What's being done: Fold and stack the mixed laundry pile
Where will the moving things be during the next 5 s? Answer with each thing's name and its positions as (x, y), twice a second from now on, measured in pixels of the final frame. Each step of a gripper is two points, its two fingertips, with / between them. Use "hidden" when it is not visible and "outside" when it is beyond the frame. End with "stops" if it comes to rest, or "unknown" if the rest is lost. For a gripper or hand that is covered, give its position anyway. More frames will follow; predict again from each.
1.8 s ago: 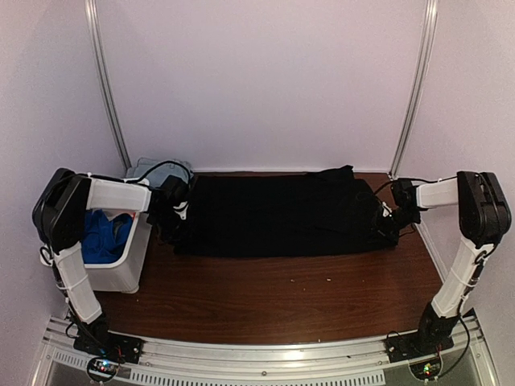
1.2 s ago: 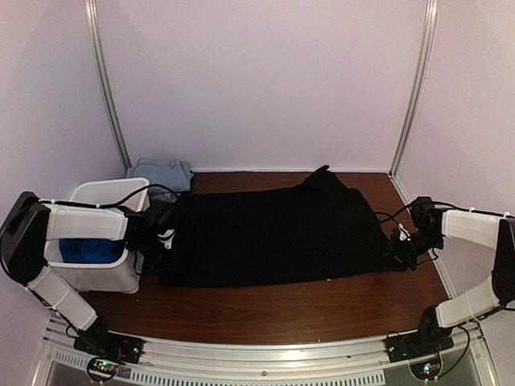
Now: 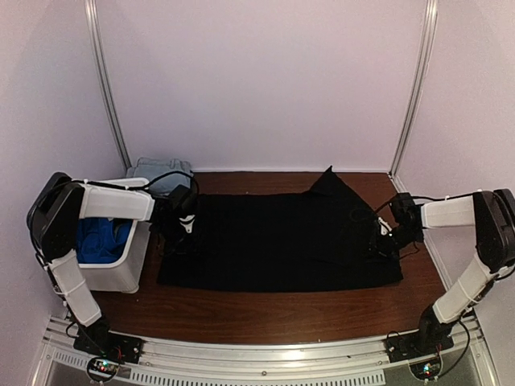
left gripper: (179, 253)/(185, 253) (183, 249)/(197, 245) (188, 246)/(203, 241) (188, 246)/(204, 241) (184, 248)/(200, 243) (184, 248)/(199, 243) (183, 248)/(198, 243) (182, 250)/(197, 245) (182, 251)/(197, 246) (183, 250)/(198, 245) (179, 254)/(194, 251)
right gripper: (373, 256)/(377, 258) (374, 253)/(379, 257) (358, 261)/(363, 268) (351, 267)/(357, 275) (350, 264)/(354, 273) (352, 258)/(355, 263) (331, 227)/(334, 229) (310, 220)/(314, 223) (334, 193)/(341, 200) (339, 204)/(347, 211) (348, 216)/(355, 223)

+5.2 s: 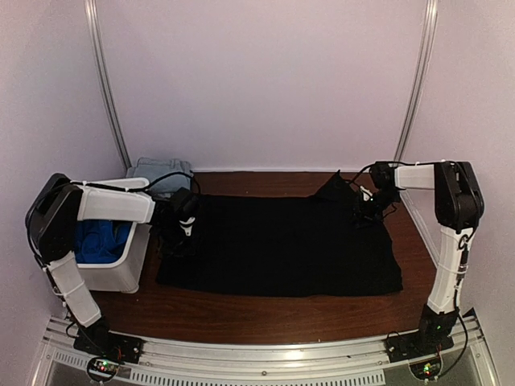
black t-shirt: (284, 243) (284, 243) (284, 243) (284, 243) (284, 243) (285, 246) (287, 259) (288, 267) stops
left gripper: (177, 257)/(192, 254) (165, 245)/(180, 241) (161, 243)/(173, 240) (161, 244)/(173, 241) (162, 245)/(172, 243) (168, 265)/(173, 264) (168, 293)/(172, 293) (178, 261)/(188, 254) (188, 222)/(203, 214) (191, 211)/(206, 205) (190, 210)/(204, 203)
right gripper: (352, 220)/(358, 226) (338, 217)/(346, 224) (305, 234)/(311, 243) (309, 241)/(314, 249) (338, 242)/(342, 248) (362, 267)/(365, 271) (374, 283)/(377, 286) (369, 233)/(376, 238) (352, 197)/(359, 203) (340, 201)/(346, 208) (340, 210)/(347, 215)

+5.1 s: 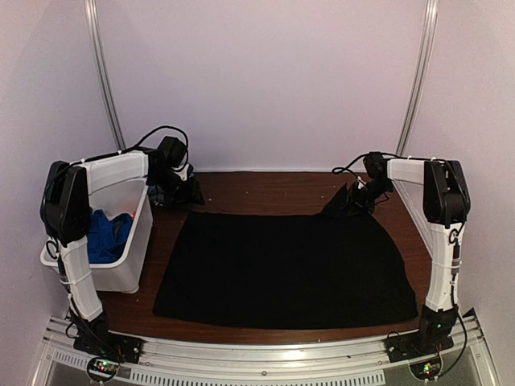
left gripper: (190, 210)/(204, 203) (190, 210)/(204, 203) (189, 210)/(204, 204) (188, 211)/(203, 205) (186, 210)/(200, 206) (185, 211)/(197, 208) (187, 212)/(195, 210) stops
right gripper: (341, 211)/(348, 216) (343, 211)/(347, 215) (334, 192)/(337, 194) (332, 174)/(338, 180) (354, 186)/(363, 193) (361, 200)/(368, 205) (360, 208)/(365, 211) (359, 206)/(363, 209) (359, 204)/(362, 207) (357, 202)/(361, 205) (359, 204)/(365, 208)

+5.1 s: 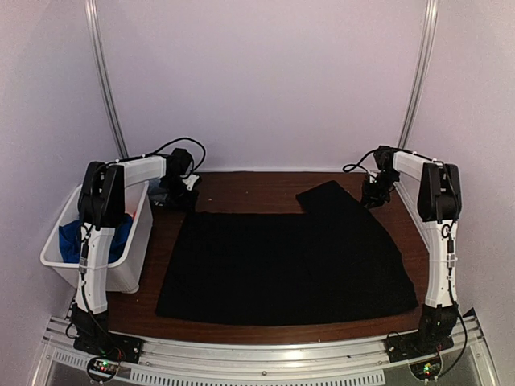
left gripper: (189, 211)/(192, 211) (189, 211)/(192, 210) (186, 206)/(189, 205) (183, 204)/(186, 204) (174, 209)/(177, 209) (173, 231)/(176, 230) (174, 249)/(177, 249) (174, 249)/(177, 248) (172, 242)/(175, 241) (174, 253)/(177, 252) (173, 250)/(177, 249)
right gripper: (360, 205)/(366, 209) (362, 203)/(365, 205) (365, 191)/(369, 192) (371, 186)/(374, 188) (378, 196)/(381, 197) (384, 219)/(387, 220) (385, 234)/(389, 236) (386, 233)/(389, 235) (391, 227)/(394, 229) (391, 235)/(394, 237) (392, 236)/(396, 237)

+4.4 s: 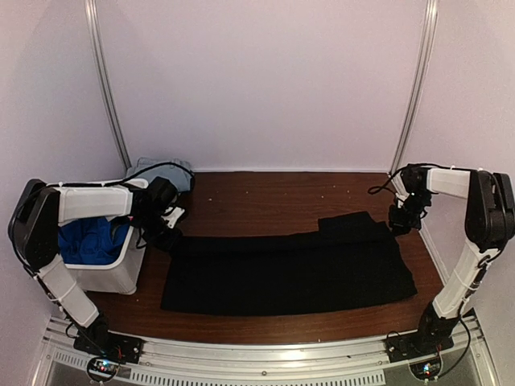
left gripper: (174, 253)/(177, 253) (174, 251)/(177, 250) (173, 248)/(176, 247) (173, 246)/(176, 245) (172, 252)/(176, 251) (179, 247)/(186, 245) (197, 239)/(209, 236) (197, 249)/(209, 246) (259, 205)/(269, 202) (276, 224)/(286, 221) (268, 228)/(279, 226)
right gripper: (391, 235)/(394, 236) (392, 236)/(395, 237) (393, 236)/(397, 238) (395, 240)/(398, 242) (395, 250)/(399, 251) (387, 241)/(393, 244) (364, 228)/(370, 233) (371, 233)/(378, 238) (374, 213)/(384, 219) (372, 212)/(383, 218) (370, 220)/(379, 225)

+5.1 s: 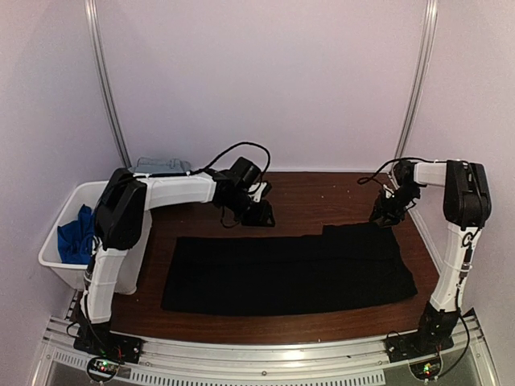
left gripper: (265, 226)/(275, 224) (242, 227)/(252, 225) (225, 229)/(235, 228) (254, 238)/(265, 235) (284, 248)/(295, 243) (314, 257)/(326, 251) (314, 274)/(325, 269) (316, 277)/(326, 271) (322, 276)/(329, 272) (327, 278)/(331, 275) (325, 290)/(330, 288)
right gripper: (369, 222)/(378, 227) (370, 220)/(373, 222) (379, 237)/(382, 239) (381, 244)/(384, 246) (383, 250)/(386, 253) (385, 256)/(389, 259) (384, 254)/(388, 257) (384, 255)/(388, 258) (385, 255)/(389, 258) (387, 258)/(391, 261) (395, 267)/(399, 270)

